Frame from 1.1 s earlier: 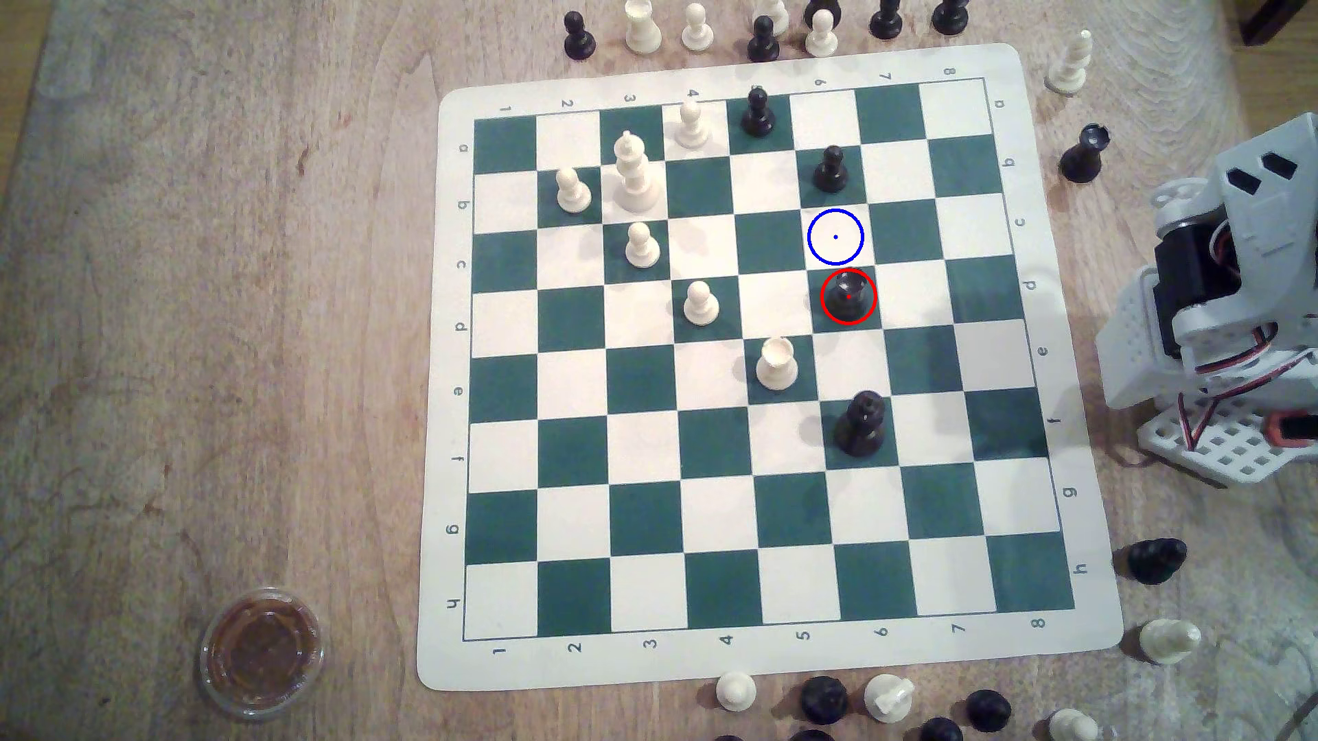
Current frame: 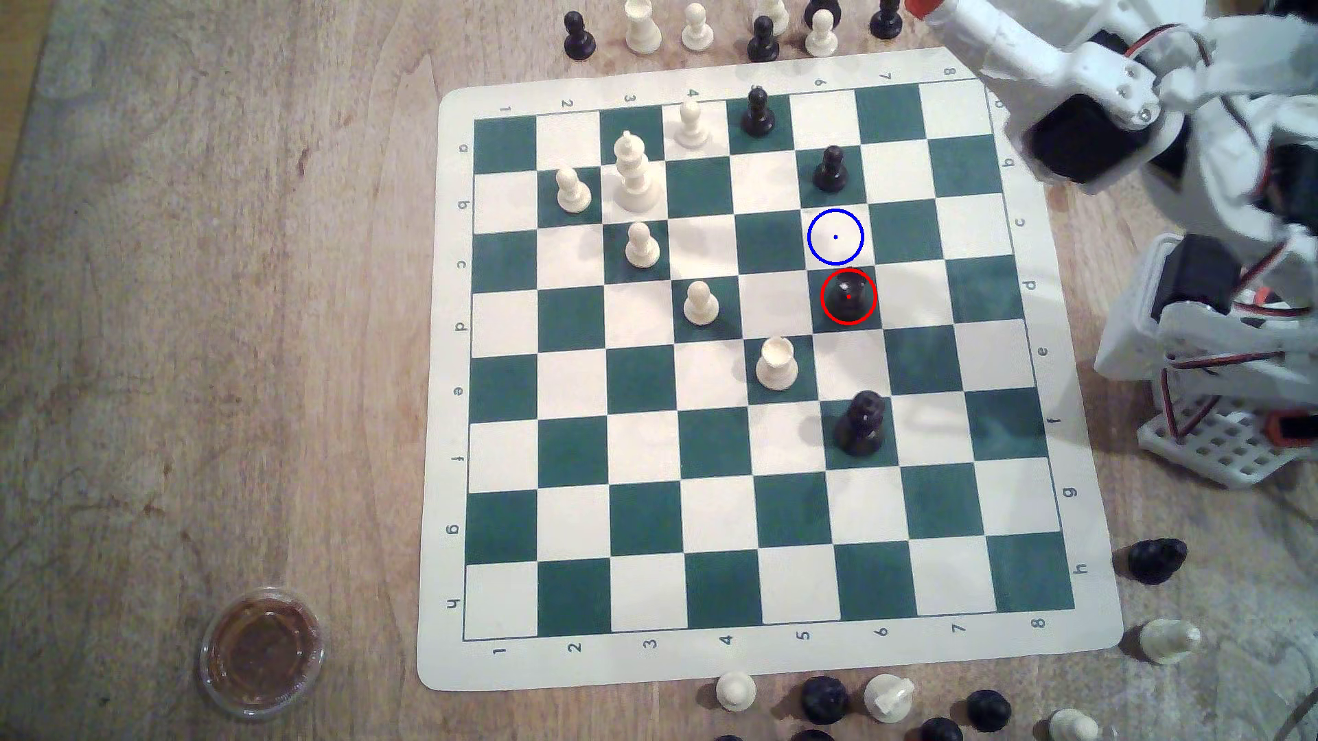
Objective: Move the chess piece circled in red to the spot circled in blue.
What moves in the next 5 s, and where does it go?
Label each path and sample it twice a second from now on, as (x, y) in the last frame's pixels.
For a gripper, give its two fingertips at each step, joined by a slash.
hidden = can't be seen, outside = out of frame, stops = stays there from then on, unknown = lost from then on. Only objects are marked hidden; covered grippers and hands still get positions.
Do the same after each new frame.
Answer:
black chess piece: (846, 294) (846, 294) (846, 294) (846, 294) (846, 294) (846, 294) (846, 294) (846, 294) (849, 244) (849, 206) (842, 217)
gripper: (845, 5)/(845, 5) (894, 191)/(894, 191) (942, 264)/(948, 248) (902, 287)/(919, 241) (871, 289)/(882, 261) (865, 303)/(876, 270) (856, 306)/(865, 277) (857, 311)/(862, 294) (875, 293)/(881, 277) (860, 214)/(868, 199) (829, 221)/(836, 207)

